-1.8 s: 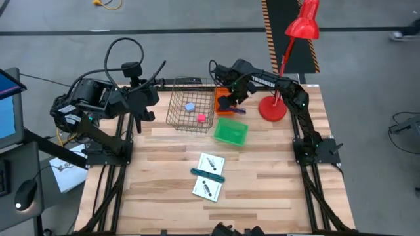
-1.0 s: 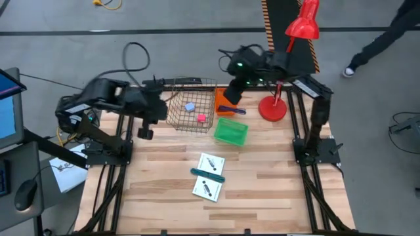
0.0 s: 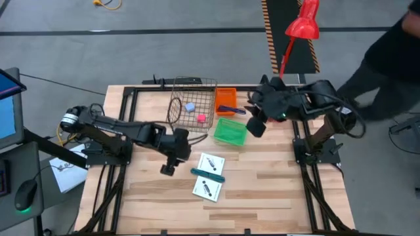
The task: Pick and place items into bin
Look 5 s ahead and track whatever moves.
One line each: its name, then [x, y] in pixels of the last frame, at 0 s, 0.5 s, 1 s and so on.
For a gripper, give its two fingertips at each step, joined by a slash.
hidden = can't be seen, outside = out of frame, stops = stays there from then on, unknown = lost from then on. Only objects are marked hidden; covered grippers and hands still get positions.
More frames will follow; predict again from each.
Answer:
teal utility knife: [207, 175] [207, 175] [207, 175] [208, 175] [208, 175] [208, 175] [207, 175] [207, 168] [214, 154] [217, 147] [216, 145]
robot's left gripper: [187, 155]/[185, 161] [187, 165]/[185, 171] [192, 171]/[190, 177] [195, 168]/[193, 174] [194, 168]/[193, 174] [194, 170]/[193, 173] [190, 174]/[190, 174] [188, 161]/[188, 161] [196, 147]/[196, 148] [195, 143]/[195, 143] [195, 141]/[195, 141]
robot's right gripper: [244, 107]/[247, 103] [246, 123]/[248, 118] [246, 131]/[248, 126] [246, 131]/[248, 126] [246, 132]/[248, 127] [246, 132]/[248, 127] [246, 132]/[248, 127] [246, 138]/[247, 133] [234, 154]/[239, 140] [230, 162]/[233, 145] [224, 160]/[227, 144]

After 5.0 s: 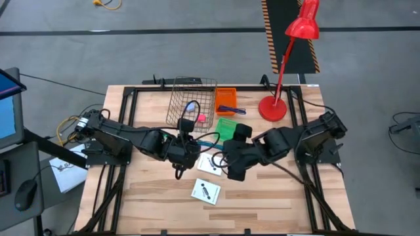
teal utility knife: [216, 145] [216, 145] [216, 145] [220, 140] [235, 110] [238, 97] [235, 98] [231, 102] stops
robot's left gripper: [195, 141]/[195, 141] [195, 141]/[195, 141] [195, 141]/[195, 143] [192, 139]/[191, 145] [181, 129]/[181, 137] [181, 116]/[182, 124] [180, 103]/[181, 111] [180, 106]/[181, 114] [181, 108]/[183, 116] [192, 136]/[193, 143] [194, 159]/[193, 166]
robot's right gripper: [224, 160]/[227, 144] [223, 152]/[224, 143] [224, 147]/[224, 147] [229, 143]/[229, 142] [244, 113]/[244, 113] [244, 102]/[244, 101] [240, 103]/[241, 103] [233, 101]/[235, 99] [236, 105]/[240, 99] [239, 118]/[242, 112] [241, 139]/[246, 131]

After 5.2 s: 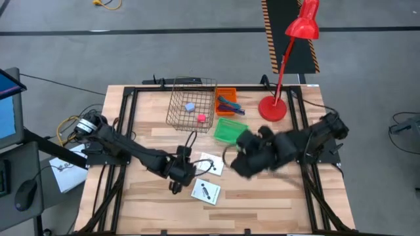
robot's left gripper: [190, 166]/[189, 173] [184, 176]/[182, 183] [183, 177]/[182, 184] [183, 178]/[181, 185] [182, 177]/[180, 184] [180, 176]/[179, 183] [180, 176]/[179, 183] [182, 177]/[180, 184] [187, 183]/[186, 190] [192, 180]/[190, 186] [188, 180]/[185, 184]
robot's right gripper: [238, 151]/[243, 144] [230, 196]/[230, 195] [214, 200]/[214, 199] [218, 196]/[218, 196] [220, 200]/[220, 200] [211, 198]/[211, 198] [216, 197]/[216, 197] [218, 199]/[218, 199] stops

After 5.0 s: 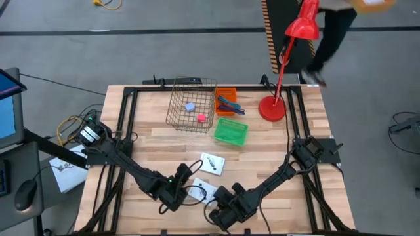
robot's left gripper: [188, 180]/[185, 184] [188, 179]/[185, 183] [188, 179]/[184, 183] [188, 179]/[184, 183] [189, 179]/[186, 183] [191, 186]/[189, 192] [195, 184]/[194, 190] [197, 172]/[197, 178] [199, 187]/[199, 192] stops
robot's right gripper: [218, 200]/[218, 200] [210, 199]/[210, 199] [207, 195]/[207, 195] [207, 197]/[207, 197] [211, 202]/[211, 202] [213, 202]/[213, 202] [217, 201]/[217, 201] [217, 202]/[217, 202] [218, 201]/[218, 201] [218, 203]/[218, 203] [222, 204]/[222, 204]

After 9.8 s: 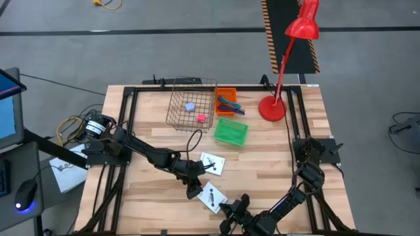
robot's left gripper: [202, 186]/[203, 191] [201, 187]/[202, 191] [198, 193]/[199, 198] [201, 193]/[202, 197] [203, 193]/[204, 197] [201, 193]/[202, 197] [204, 192]/[206, 196] [213, 187]/[214, 190] [208, 190]/[209, 193] [205, 191]/[206, 194] [203, 188]/[204, 192]

